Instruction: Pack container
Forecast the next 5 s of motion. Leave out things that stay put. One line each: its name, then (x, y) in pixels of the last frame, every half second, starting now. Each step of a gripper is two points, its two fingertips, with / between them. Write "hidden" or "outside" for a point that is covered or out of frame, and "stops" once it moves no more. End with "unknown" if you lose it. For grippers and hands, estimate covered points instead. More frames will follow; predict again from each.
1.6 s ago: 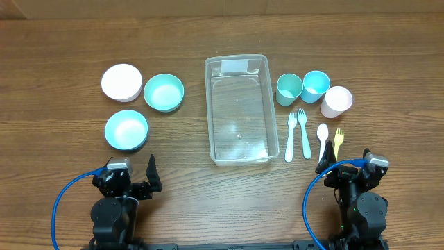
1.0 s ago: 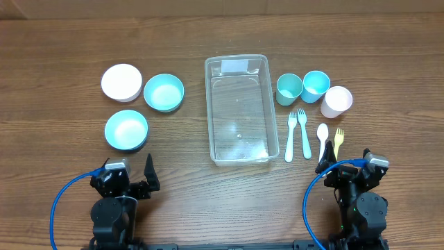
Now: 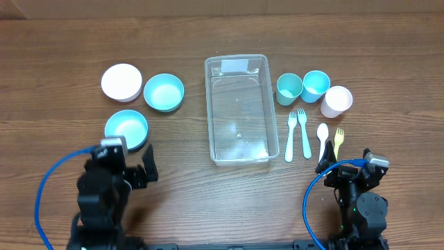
white bowl: (121, 83) (121, 83) (121, 83) (123, 84) (126, 89) (160, 31) (244, 67) (232, 77) (232, 89) (243, 98) (243, 98)
robot's left gripper: (114, 153)/(152, 150) (112, 112)/(150, 108) (78, 94)/(112, 85) (101, 99)/(120, 94) (110, 92)/(110, 92) (141, 32)/(142, 32) (221, 65)/(221, 65) (214, 76)/(214, 76) (202, 75)/(234, 73) (170, 73)/(200, 67) (144, 89)/(172, 96)

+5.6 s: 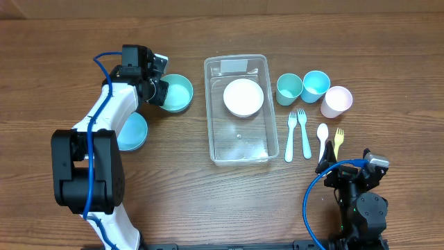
teal green bowl: (173, 93) (175, 86) (187, 47) (248, 87) (246, 91) (243, 96) (243, 97) (241, 96) stops
robot's left gripper: (153, 89)/(165, 92) (160, 96)/(162, 96) (171, 43)/(171, 43) (233, 77)/(233, 77) (230, 84)/(230, 84) (219, 81)/(241, 88) (243, 92)/(243, 92) (224, 92)/(224, 92) (222, 62)/(222, 62) (109, 140)/(111, 139) (105, 158)/(124, 143)

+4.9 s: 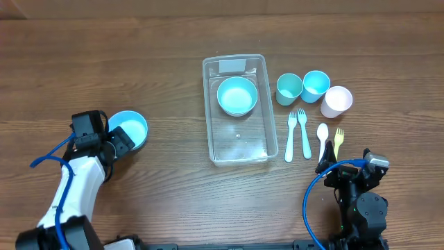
light blue bowl: (126, 130) (126, 125) (200, 83) (241, 81) (237, 89) (238, 89) (239, 90) (237, 93) (230, 94) stops
robot's left gripper: (101, 159)/(124, 141) (116, 149)/(117, 149) (206, 49)/(206, 49) (222, 73)/(222, 73) (220, 86)/(220, 86) (221, 82)/(222, 82) (222, 82)/(222, 82) (210, 86)/(236, 90) (248, 81)/(248, 81) (235, 111)/(235, 111) (222, 154)/(222, 154)

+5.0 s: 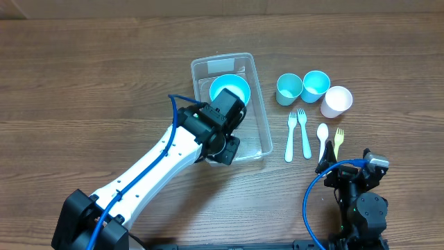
pale pink cup: (336, 102) (336, 102) (336, 102) (336, 102) (336, 102) (336, 102) (336, 102) (336, 102) (335, 103) (338, 104) (319, 94)
robot's left gripper: (223, 152)/(223, 152) (205, 157)/(205, 157) (200, 151)/(200, 151) (162, 121)/(163, 122) (158, 121)/(185, 152) (151, 133)/(179, 165) stops
robot's right gripper: (329, 143)/(363, 151) (329, 143)/(363, 151) (329, 143)/(363, 151) (329, 143)/(363, 151) (320, 144)/(354, 148) (307, 140)/(337, 140) (327, 71)/(359, 86) (349, 100)/(374, 116) (342, 106)/(363, 115) (346, 110)/(351, 112) (369, 84)/(369, 84)

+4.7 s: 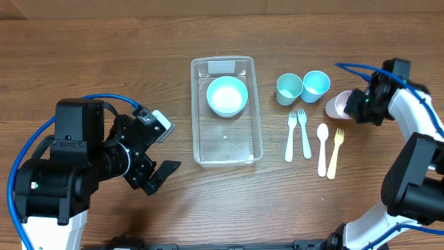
pale pink cup: (341, 105) (300, 85) (250, 115) (241, 125) (234, 128) (230, 127) stops
blue cup: (315, 86) (315, 86) (315, 86) (315, 86) (315, 86) (315, 86) (315, 86) hidden (315, 86) (315, 86) (301, 92)
robot's right gripper: (348, 112)/(349, 112) (311, 83)/(311, 83) (258, 117)/(258, 117) (252, 128)/(252, 128) (240, 128)/(240, 128) (234, 129)/(242, 127) (229, 128)/(246, 124) (275, 66)/(295, 69) (331, 68)/(346, 75) (321, 83)/(336, 89) (325, 92)/(325, 92)

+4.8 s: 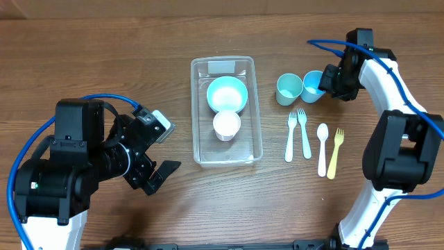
blue cup: (314, 86) (280, 100) (245, 113) (230, 115) (230, 118) (228, 122) stops
teal green cup: (289, 89) hidden hidden hidden (289, 89) (289, 89) (289, 89) (289, 89) (298, 67) (265, 90) (237, 112)
robot's right gripper: (320, 88)/(332, 94) (333, 78)/(333, 78) (249, 116)/(249, 116) (243, 114)/(243, 114) (241, 120)/(242, 120) (229, 107)/(247, 105) (306, 62)/(326, 69) (290, 87)/(306, 92) (305, 74)/(305, 74) (269, 93)/(269, 93) (250, 113)/(250, 112)

